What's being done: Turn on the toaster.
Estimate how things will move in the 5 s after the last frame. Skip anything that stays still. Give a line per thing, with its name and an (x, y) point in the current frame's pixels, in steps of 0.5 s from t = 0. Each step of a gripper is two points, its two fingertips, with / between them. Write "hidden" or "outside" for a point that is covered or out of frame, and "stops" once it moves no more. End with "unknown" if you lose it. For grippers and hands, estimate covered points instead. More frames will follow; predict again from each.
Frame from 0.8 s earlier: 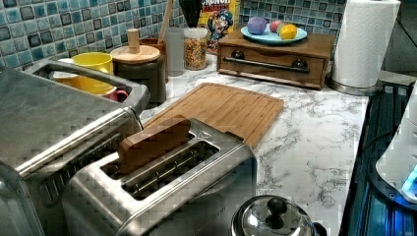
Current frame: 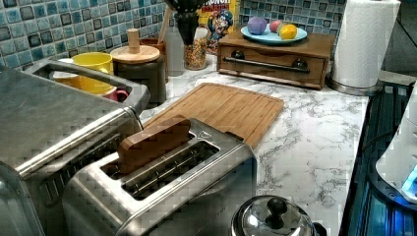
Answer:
brown toy bread slice: (155, 147) (155, 147) (155, 147) (155, 147) (155, 147) (155, 147) (155, 147) (155, 147) (155, 150) (155, 156) (155, 160)
black robot gripper: (187, 44)/(190, 44) (197, 71)/(200, 71) (207, 98)/(210, 98) (214, 106)/(217, 106) (220, 114)/(223, 114) (227, 122)/(230, 122) (229, 121)/(232, 121) (228, 120)/(232, 120) (228, 133)/(231, 133) (228, 145)/(232, 145) (226, 149)/(229, 149)

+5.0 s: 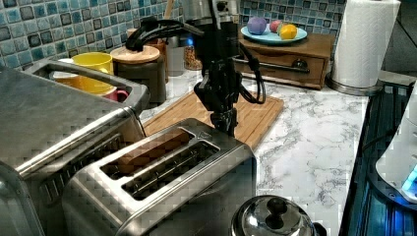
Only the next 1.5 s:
brown toy bread slice: (155, 160) (154, 166) stops
black robot gripper: (226, 149)/(229, 149) (229, 157)/(232, 157) stops

